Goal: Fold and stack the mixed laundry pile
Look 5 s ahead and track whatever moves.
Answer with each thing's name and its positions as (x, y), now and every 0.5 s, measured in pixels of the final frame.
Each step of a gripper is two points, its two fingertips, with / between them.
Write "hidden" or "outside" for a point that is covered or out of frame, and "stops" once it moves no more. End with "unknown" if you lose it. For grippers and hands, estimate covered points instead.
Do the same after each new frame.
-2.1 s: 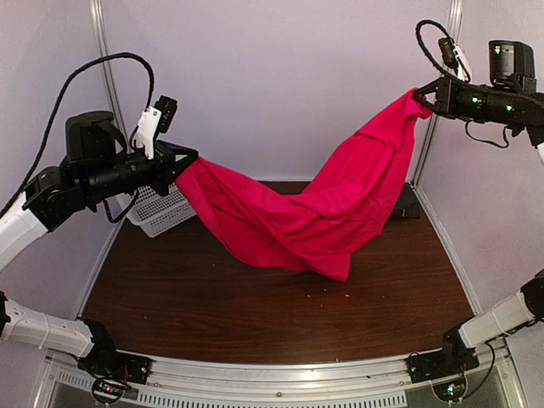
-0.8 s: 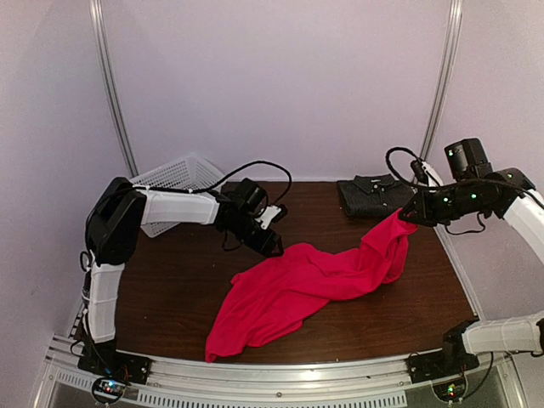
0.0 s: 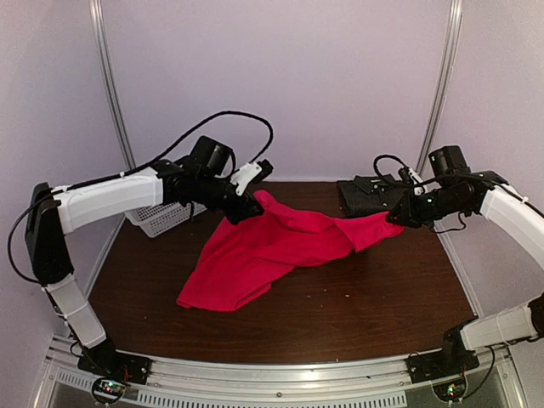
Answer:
red t-shirt: (274, 248) (301, 279) (297, 280) (294, 281) (294, 281) (294, 278) (297, 278) stops
left gripper: (260, 214)/(264, 210) (221, 297)/(231, 291) (257, 313)/(263, 306) (280, 323)/(283, 317) (280, 325)/(284, 322) (277, 311)/(281, 307) (265, 322)/(269, 319) (263, 337)/(268, 334) (257, 340)/(263, 337) (253, 340)/(257, 337) (249, 340)/(254, 337)
right gripper: (386, 218)/(388, 221) (397, 245)/(399, 249) stops

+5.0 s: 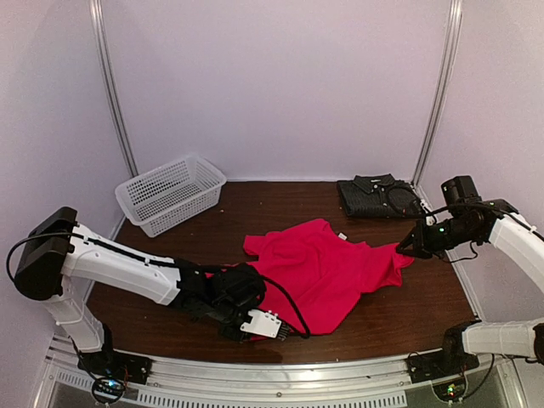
red t-shirt: (299, 279) (308, 248) (329, 187) (352, 177) (348, 213) (319, 268) (299, 307) (297, 305) (293, 302) (289, 300) (289, 297)
left gripper: (249, 340)/(253, 337) (242, 248)/(246, 244) (221, 115)/(223, 111) (203, 101)/(204, 96) (170, 100)/(172, 94) (183, 155)/(188, 145) (195, 202)/(200, 190) (202, 234)/(206, 227) (207, 256)/(210, 252) (210, 250)/(213, 246) (214, 245)/(218, 241)
right gripper: (395, 249)/(397, 252) (407, 186)/(409, 189) (437, 77)/(438, 80) (487, 38)/(489, 42) (507, 44)/(510, 49) (429, 114)/(436, 120) (372, 176)/(382, 183) (365, 232)/(377, 240) (359, 264)/(373, 272) (355, 242)/(367, 249) (352, 236)/(360, 241)

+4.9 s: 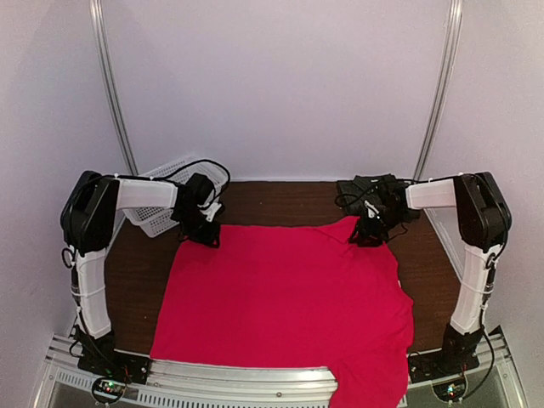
red t-shirt: (289, 300) (289, 288) (289, 276) (289, 274) (289, 274) (289, 274) (289, 273) (288, 273) (288, 271) (286, 263) (285, 255)
left gripper: (216, 248)/(219, 244) (208, 236)/(214, 232) (201, 224)/(209, 219) (189, 244)/(197, 238) (177, 273)/(184, 266) (164, 301)/(171, 293) (160, 313)/(168, 307) (162, 326)/(170, 321) (164, 328)/(168, 324) (162, 309)/(166, 305) (160, 290)/(164, 287)
right gripper: (348, 241)/(357, 246) (360, 219)/(369, 227) (372, 197)/(381, 208) (378, 231)/(386, 241) (383, 280)/(388, 287) (387, 330)/(391, 334) (391, 330)/(395, 334) (388, 320)/(392, 323) (389, 315)/(392, 318) (389, 291)/(392, 294) (389, 267)/(393, 270)

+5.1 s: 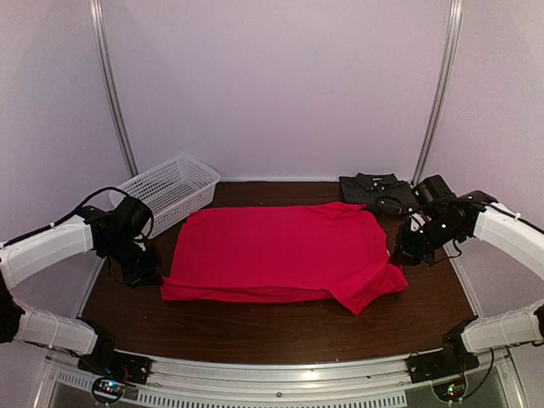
left gripper: (160, 285)/(163, 281) (166, 276)/(170, 273) (170, 270)/(174, 266) (171, 264)/(175, 260) (197, 251)/(205, 246) (283, 257)/(295, 253) (303, 266)/(314, 262) (320, 275)/(330, 271) (334, 281)/(344, 276) (342, 282)/(353, 275) (327, 256)/(338, 249)
right gripper: (389, 260)/(393, 263) (383, 247)/(386, 251) (377, 238)/(380, 242) (372, 236)/(378, 241) (373, 232)/(385, 240) (383, 248)/(394, 258) (375, 259)/(385, 268) (365, 269)/(374, 277) (367, 274)/(375, 282) (376, 276)/(384, 283) (377, 279)/(385, 285)

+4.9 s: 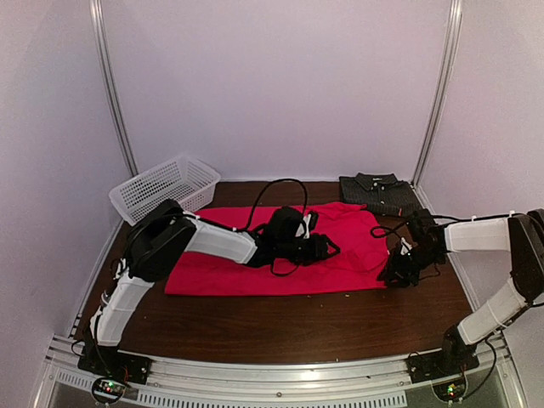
red t-shirt: (283, 251) (283, 251) (283, 251) (283, 251) (283, 251) (283, 251) (283, 251) (283, 251) (283, 251) (283, 251) (287, 269)
left gripper: (330, 258)/(340, 251) (321, 248)/(333, 241) (332, 252)/(345, 246) (345, 263)/(353, 259) (350, 259)/(355, 255) (341, 252)/(346, 248) (322, 243)/(327, 238) (303, 233)/(308, 229) (259, 256)/(264, 252) (207, 289)/(211, 286) (196, 316)/(200, 313)
right gripper: (377, 279)/(385, 285) (380, 271)/(387, 277) (383, 263)/(391, 270) (384, 271)/(390, 276) (385, 275)/(391, 279) (387, 277)/(392, 281) (389, 277)/(393, 281) (391, 278)/(394, 281) (382, 276)/(386, 280) (370, 273)/(374, 277) (378, 300)/(382, 304)

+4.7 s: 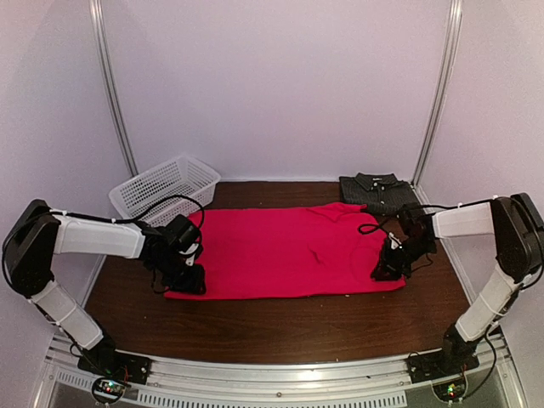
red t-shirt: (284, 253) (288, 277) (289, 283) stops
left gripper: (202, 295)/(206, 292) (193, 327)/(197, 323) (191, 289)/(200, 285) (194, 238)/(203, 235) (195, 230)/(203, 227) (195, 230)/(204, 227) (195, 232)/(203, 229) (195, 238)/(204, 236) (198, 235)/(205, 233) stops
right gripper: (371, 276)/(375, 280) (381, 312)/(386, 316) (372, 266)/(385, 276) (362, 227)/(373, 238) (353, 229)/(361, 238) (344, 239)/(350, 245) (331, 218)/(336, 222) (316, 199)/(323, 206) (340, 199)/(351, 207) (353, 219)/(363, 227) (348, 229)/(354, 234)

